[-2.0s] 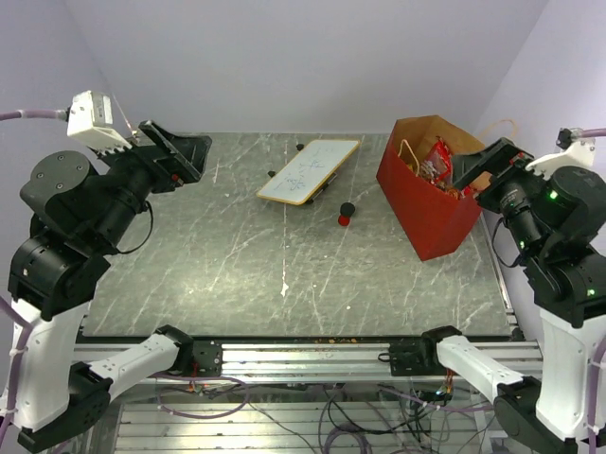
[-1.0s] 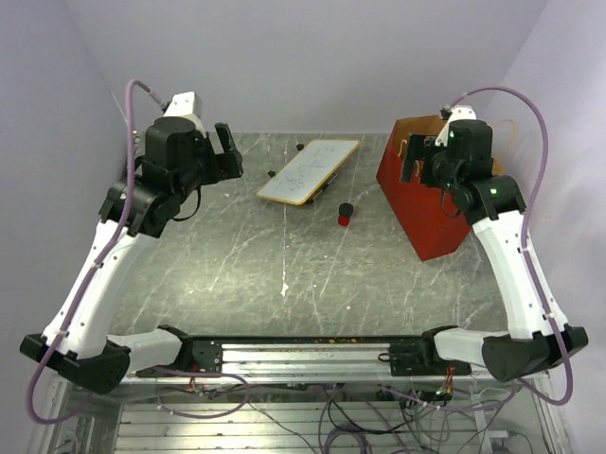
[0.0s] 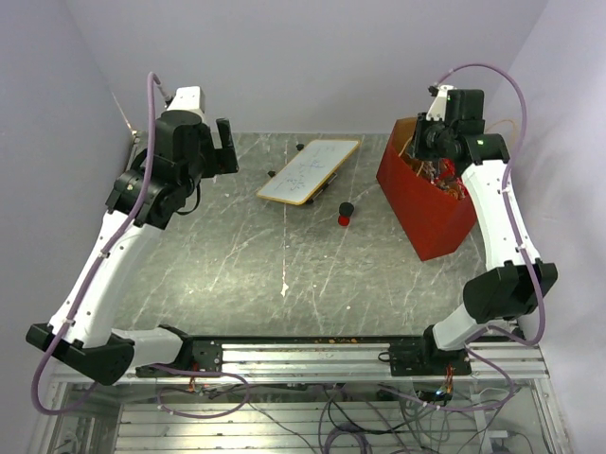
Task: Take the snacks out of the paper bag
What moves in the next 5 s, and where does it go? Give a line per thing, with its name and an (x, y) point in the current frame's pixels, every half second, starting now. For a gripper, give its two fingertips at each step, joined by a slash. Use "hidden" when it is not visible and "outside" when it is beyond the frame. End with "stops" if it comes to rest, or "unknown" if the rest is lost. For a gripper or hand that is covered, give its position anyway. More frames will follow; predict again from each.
red paper bag: (434, 185) (436, 185) (429, 196) (428, 203) (431, 205) (431, 205) (431, 205) (431, 205) (430, 205) (423, 212) (407, 232)
large red snack bag: (443, 172) (449, 175) (436, 186) (433, 193) (435, 196) (435, 196) (435, 196) (435, 196) (434, 196) (427, 203) (410, 224)
robot's left gripper: (192, 155)/(231, 152) (196, 162)/(234, 156) (203, 185)/(236, 174) (202, 208)/(232, 193) (207, 218)/(233, 201) (221, 198)/(251, 184) (244, 171)/(277, 168) (249, 188)/(278, 184) (228, 203)/(257, 200) (231, 212)/(258, 209) (228, 220)/(255, 216)
robot's right gripper: (408, 151)/(412, 151) (425, 166)/(426, 166) (432, 203)/(433, 203) (457, 240)/(460, 241) (444, 246)/(470, 252) (446, 164)/(482, 171) (425, 174)/(462, 180) (416, 215)/(448, 219) (424, 224)/(429, 224) (405, 238)/(406, 239) (390, 237)/(391, 237)

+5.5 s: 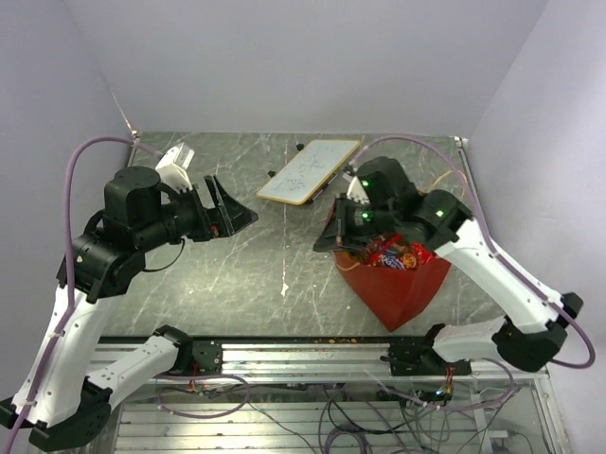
red paper bag: (391, 252) (388, 250) (388, 250) (388, 250) (388, 250) (387, 247) (386, 246) (379, 254) stops
large red snack bag: (394, 244) (390, 244) (390, 244) (390, 244) (390, 244) (390, 242) (378, 245) (362, 255) stops
robot's left gripper: (229, 219)/(255, 214) (230, 214)/(257, 207) (248, 207)/(273, 196) (284, 219)/(305, 207) (319, 234)/(345, 229) (326, 240)/(344, 239) (323, 237)/(346, 237) (333, 239)/(357, 244) (322, 266)/(348, 258) (339, 268)/(361, 255) (355, 252)/(356, 252)
robot's right gripper: (315, 247)/(316, 247) (312, 216)/(344, 214) (395, 168)/(438, 168) (441, 183)/(480, 192) (430, 181)/(438, 183) (442, 168)/(443, 168) (430, 162)/(431, 162) (407, 172)/(408, 172) (411, 173)/(411, 173) (411, 177)/(412, 177) (412, 186)/(412, 186)

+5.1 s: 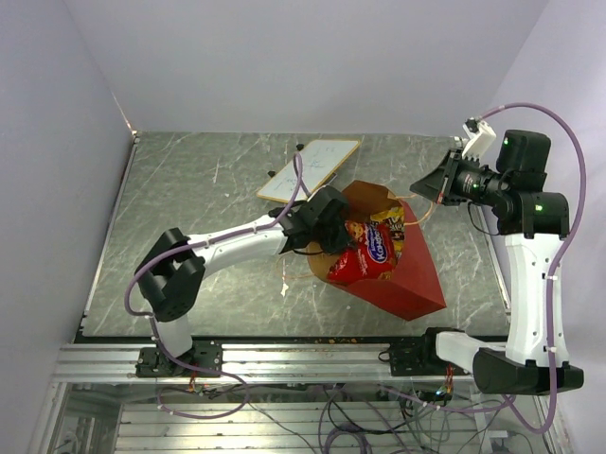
red paper bag: (379, 252) (385, 248) (394, 243) (397, 242) (396, 243) (397, 243) (401, 242) (393, 241) stops
large red snack bag: (363, 253) (358, 247) (347, 232) (307, 228) (254, 233) (229, 219) (214, 188) (206, 190) (203, 204) (200, 217) (200, 218)
robot's left gripper: (356, 247)/(356, 247) (356, 239)/(356, 239) (350, 220)/(350, 220) (294, 193)/(294, 193) (219, 205)/(219, 205) (230, 188)/(230, 188) (211, 167)/(211, 167) (192, 187)/(192, 187) (187, 247)/(197, 229) (191, 268)/(206, 241) (195, 277)/(216, 251)
robot's right gripper: (412, 187)/(413, 187) (417, 186)/(418, 186) (419, 187)/(420, 187) (419, 189)/(420, 189) (419, 190)/(420, 190) (419, 190)/(420, 190) (414, 186)/(415, 186) (390, 184)/(390, 184) (390, 188)/(391, 187) (384, 198)/(385, 198) (380, 212)/(381, 212)

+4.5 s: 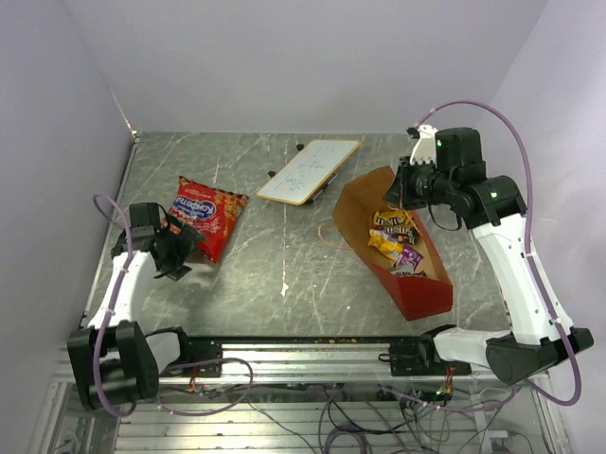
red paper bag: (395, 243) (393, 246) (390, 249) (388, 250) (390, 254) (399, 239) (404, 226) (380, 251) (379, 256) (378, 261) (378, 264)
small yellow snack packet: (384, 245) (384, 245) (384, 245) (382, 246) (379, 250) (384, 241) (389, 229) (369, 244) (367, 247) (365, 251) (363, 253)
purple M&M's packet: (407, 259) (407, 259) (407, 259) (406, 259) (404, 261) (409, 252) (415, 238) (394, 252) (393, 255) stops
robot's left gripper: (191, 268)/(206, 241) (195, 276)/(216, 250) (237, 232)/(253, 220) (314, 258)/(338, 249) (330, 248)/(340, 244) (367, 235)/(367, 235) (357, 265)/(357, 265) (336, 296)/(338, 295) (345, 298)/(346, 298) (345, 312)/(348, 312) (340, 323)/(354, 329)
robot's right gripper: (384, 198)/(385, 198) (380, 213)/(381, 213) (389, 225)/(390, 225) (391, 219)/(392, 219) (402, 206)/(402, 206) (459, 152)/(460, 152) (417, 169)/(418, 168) (385, 213)/(386, 213) (396, 204)/(397, 204) (393, 212)/(393, 212) (395, 225)/(396, 224)

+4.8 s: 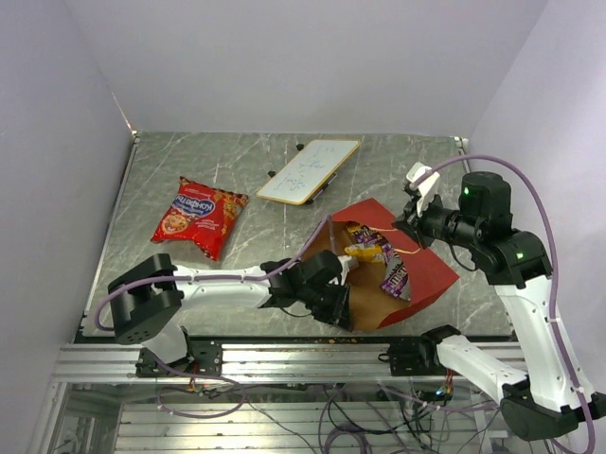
small yellow snack packet: (363, 253) hidden hidden hidden hidden hidden (352, 274) (304, 265) hidden hidden (241, 234)
red and black stamp: hidden hidden hidden (316, 232) (318, 224) (320, 216) (321, 209) stops
robot's left gripper: (347, 327)/(351, 329) (330, 284)/(349, 303) (354, 261)/(365, 277) (352, 253)/(365, 273) (351, 244)/(361, 260) (363, 254)/(363, 254) (338, 276)/(338, 276) (253, 262)/(253, 262) (231, 239)/(231, 239) (229, 235)/(235, 235) (238, 251)/(263, 244)
robot's right gripper: (393, 222)/(394, 222) (396, 230)/(397, 229) (396, 227)/(396, 226) (393, 218)/(393, 217) (393, 219)/(394, 218) (397, 211)/(397, 210) (404, 203)/(405, 202) (401, 206)/(401, 206) (397, 210)/(398, 209) (397, 215)/(398, 215) (397, 217)/(397, 216)

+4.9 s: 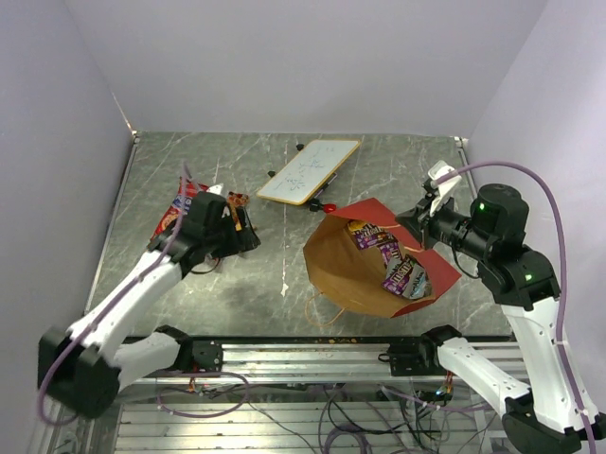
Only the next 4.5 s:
red paper bag: (378, 259) (380, 260) (379, 261) (378, 261) (377, 261) (381, 262) (385, 264) (386, 268) (387, 265) (405, 280)
purple M&M's packet: (391, 255) (391, 255) (391, 255) (391, 255) (391, 255) (388, 258) (384, 262) (377, 268) (346, 278) (269, 254)
robot's left gripper: (234, 249)/(259, 242) (299, 253)/(316, 263) (354, 268)/(365, 280) (377, 257)/(391, 268) (372, 245)/(393, 257) (387, 256)/(392, 259) (385, 257)/(385, 257) (377, 264)/(377, 264) (353, 264)/(353, 264) (263, 231)/(263, 231)
robot's right gripper: (397, 216)/(397, 216) (391, 215)/(392, 214) (393, 211)/(393, 211) (393, 210)/(393, 209) (392, 219)/(393, 219) (399, 234)/(400, 233) (402, 236)/(403, 235) (407, 223)/(408, 222) (416, 213)/(417, 213) (434, 212)/(435, 211)

